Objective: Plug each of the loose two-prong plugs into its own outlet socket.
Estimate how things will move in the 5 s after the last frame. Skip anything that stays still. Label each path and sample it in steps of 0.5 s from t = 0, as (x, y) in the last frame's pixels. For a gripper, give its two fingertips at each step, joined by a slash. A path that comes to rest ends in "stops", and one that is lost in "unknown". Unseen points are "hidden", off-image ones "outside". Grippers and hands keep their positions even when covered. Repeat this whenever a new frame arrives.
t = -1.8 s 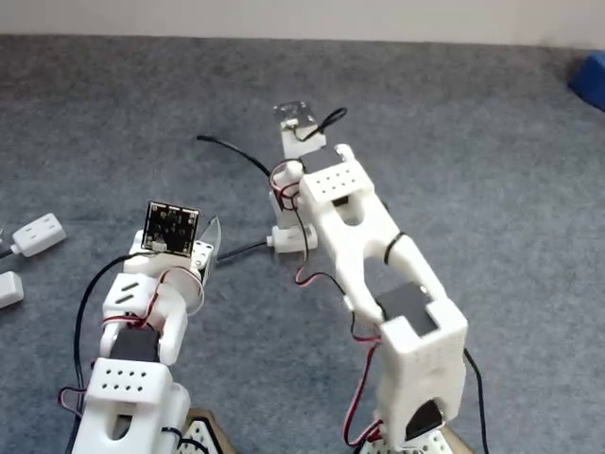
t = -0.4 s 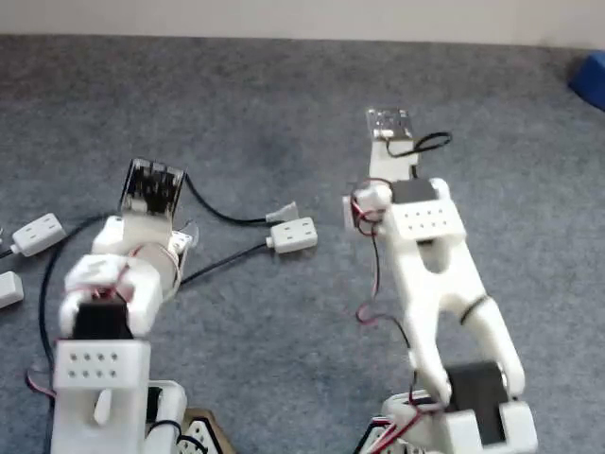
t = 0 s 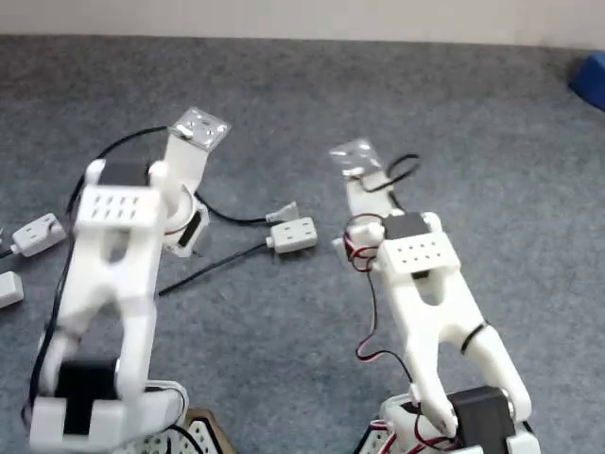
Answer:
white outlet socket with black cord: (292, 236) (292, 236) (293, 239) (295, 246) stops
left gripper: (166, 231)/(199, 254) (173, 243)/(204, 268) (173, 251)/(200, 275) (166, 252)/(189, 274) (166, 252)/(189, 274) (166, 252)/(189, 274) (197, 239)/(230, 266) (228, 226)/(271, 257) (241, 209)/(292, 240) (227, 193)/(280, 218) (218, 190)/(270, 213)
right gripper: (380, 243)/(347, 260) (330, 217)/(304, 235) (293, 206)/(275, 223) (281, 214)/(270, 228) (286, 205)/(276, 216) (304, 178)/(291, 185) (307, 179)/(294, 184) (310, 181)/(296, 183) (302, 192)/(288, 194) (288, 208)/(274, 210) (278, 210)/(264, 212)

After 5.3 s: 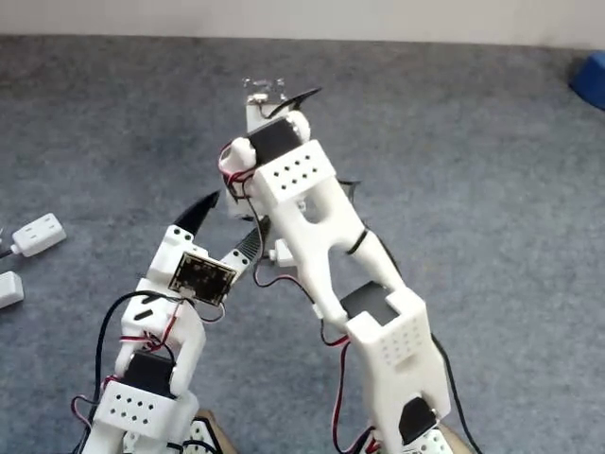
white two-prong plug with black cord: hidden (257, 221) (281, 219) (313, 204) (314, 197) (315, 189) (315, 182) (314, 190) (311, 224) (299, 220) (280, 197)
left gripper: (220, 191)/(269, 216) (222, 189)/(275, 216) (226, 197)/(277, 225) (208, 204)/(259, 224) (196, 212)/(246, 230) (218, 230)/(260, 251) (240, 247)/(273, 271) (231, 242)/(266, 263) (177, 204)/(228, 211) (187, 193)/(252, 208) (208, 183)/(273, 203)
right gripper: (264, 215)/(249, 218) (269, 215)/(254, 218) (293, 211)/(278, 215) (325, 197)/(310, 201) (327, 192)/(312, 194) (328, 185)/(313, 186) (329, 177)/(314, 178) (327, 184)/(312, 185) (320, 213)/(305, 216) (310, 210)/(295, 212) (293, 190)/(278, 191)

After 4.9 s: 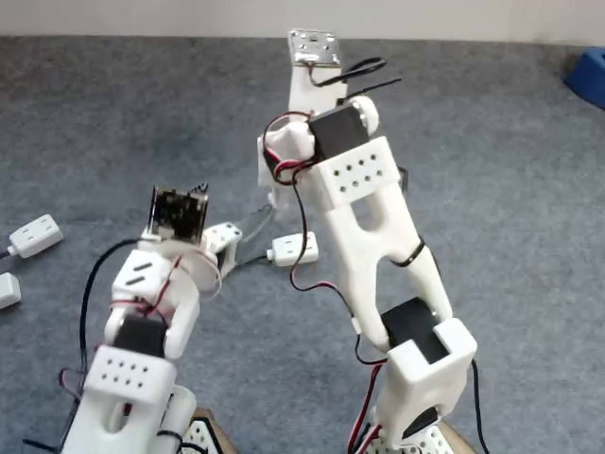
white two-prong plug with black cord: (279, 198) (283, 192) hidden hidden hidden hidden (330, 305) hidden hidden hidden hidden
left gripper: (207, 184)/(272, 205) (210, 182)/(275, 196) (199, 181)/(263, 192) (189, 180)/(251, 189) (188, 199)/(246, 212) (186, 219)/(241, 236) (184, 247)/(237, 271) (182, 277)/(233, 310) (181, 283)/(233, 317) stops
right gripper: (292, 191)/(277, 192) (295, 187)/(280, 187) (315, 204)/(293, 205) (335, 220)/(305, 222) (358, 227)/(331, 238) (381, 233)/(357, 254) (394, 248)/(373, 273) (359, 289)/(343, 323) (349, 306)/(339, 334) (346, 309)/(335, 332) (343, 312)/(330, 330)

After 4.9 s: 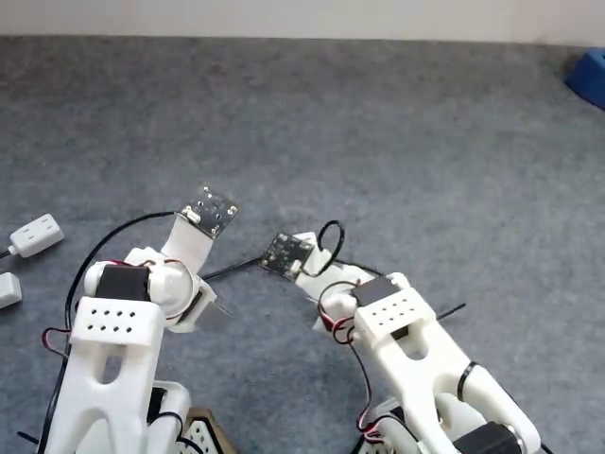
white two-prong plug with black cord: hidden (323, 325) (316, 303) (307, 276) (298, 243) (301, 225) (303, 218) (305, 237) (299, 246) (314, 287) (314, 287)
left gripper: (181, 283)/(233, 317) (177, 284)/(230, 315) (175, 272)/(231, 300) (174, 257)/(232, 280) (172, 232)/(233, 249) (200, 203)/(271, 217) (230, 191)/(303, 208) (232, 209)/(298, 231) (217, 211)/(276, 233) (185, 193)/(250, 202) (177, 191)/(241, 199)
right gripper: (344, 311)/(331, 330) (338, 317)/(329, 331) (329, 298)/(319, 311) (320, 273)/(308, 285) (310, 243)/(297, 252) (311, 227)/(296, 237) (311, 220)/(295, 232) (311, 232)/(292, 243) (320, 221)/(298, 233) (337, 223)/(310, 243) (346, 264)/(314, 271)

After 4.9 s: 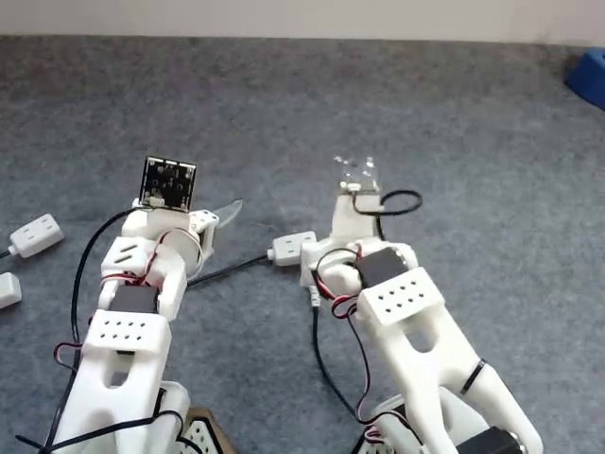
white two-prong plug with black cord: (314, 287) hidden hidden hidden hidden hidden hidden (318, 287) hidden (325, 201) (273, 259)
left gripper: (178, 191)/(242, 200) (173, 191)/(237, 197) (173, 192)/(237, 197) (173, 192)/(237, 198) (173, 193)/(237, 199) (173, 193)/(237, 199) (171, 193)/(235, 198) (163, 196)/(227, 202) (169, 212)/(225, 227) (166, 228)/(223, 243) (180, 234)/(237, 253)
right gripper: (348, 261)/(316, 268) (338, 278)/(308, 282) (333, 280)/(306, 284) (328, 281)/(304, 286) (322, 283)/(302, 288) (320, 282)/(304, 287) (320, 282)/(306, 286) (330, 267)/(317, 273) (354, 208)/(340, 215) (336, 201)/(322, 209) (286, 260)/(274, 272)

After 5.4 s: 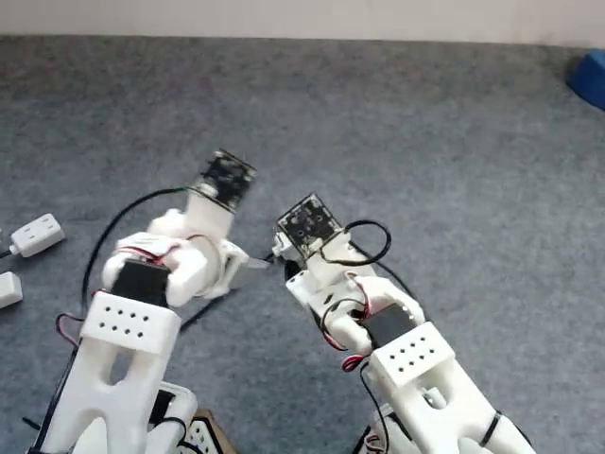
white two-prong plug with black cord: (285, 249) (288, 250) (295, 258) (292, 257) (290, 258) (293, 266) (308, 245) (287, 250) hidden hidden hidden
left gripper: (216, 236)/(270, 264) (229, 217)/(282, 239) (239, 222)/(289, 247) (238, 226)/(284, 251) (233, 225)/(278, 246) (225, 216)/(276, 236) (214, 223)/(274, 243) (218, 219)/(276, 239) (211, 218)/(269, 235) (201, 217)/(261, 232) (192, 216)/(252, 229)
right gripper: (299, 252)/(287, 262) (299, 252)/(287, 263) (305, 259)/(293, 271) (304, 259)/(292, 270) (302, 260)/(291, 272) (305, 267)/(293, 279) (319, 246)/(306, 257) (298, 252)/(285, 263) (295, 243)/(282, 254) (296, 231)/(284, 242) (298, 218)/(286, 229)

